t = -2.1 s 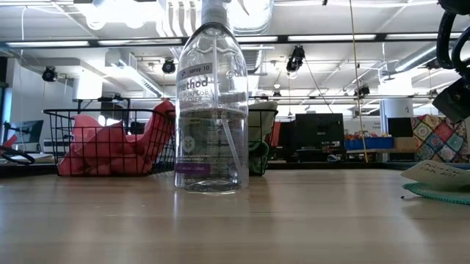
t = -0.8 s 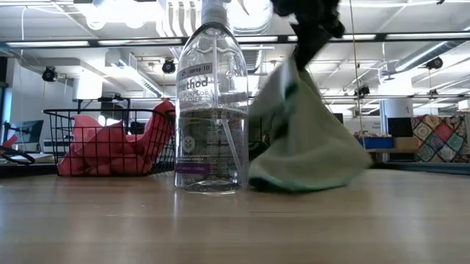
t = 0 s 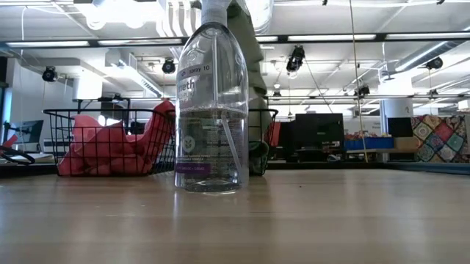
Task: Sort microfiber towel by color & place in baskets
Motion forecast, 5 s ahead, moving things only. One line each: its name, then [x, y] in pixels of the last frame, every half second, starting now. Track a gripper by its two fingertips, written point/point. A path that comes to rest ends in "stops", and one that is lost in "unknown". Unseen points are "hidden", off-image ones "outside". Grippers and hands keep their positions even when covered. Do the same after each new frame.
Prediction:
green microfiber towel: [231, 70] [225, 71] [226, 86] [221, 106] [219, 119] stops
robot's right gripper: outside [243, 8]/[243, 8] [243, 12]/[244, 12] [239, 13]/[244, 15] [236, 12]/[240, 15] outside [263, 12]/[266, 16] [275, 8]/[278, 12] outside outside outside

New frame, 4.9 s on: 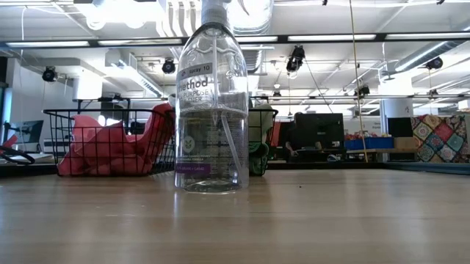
robot's left gripper: outside outside outside outside outside outside outside outside outside outside [91, 5]/outside

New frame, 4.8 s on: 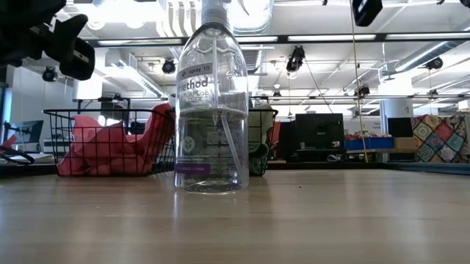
robot's left gripper: [91, 4]/outside [91, 7]/outside [91, 9]/outside [91, 9]/outside [91, 15]/[75, 3] stops
robot's right gripper: outside outside [359, 5]/[355, 13] [365, 16]/[361, 23] [363, 45]/[360, 50] [364, 61]/[362, 66] [364, 61]/[362, 66] [370, 37]/[367, 43] [382, 18]/[378, 22] [385, 11]/[382, 14] [385, 12]/[381, 16]

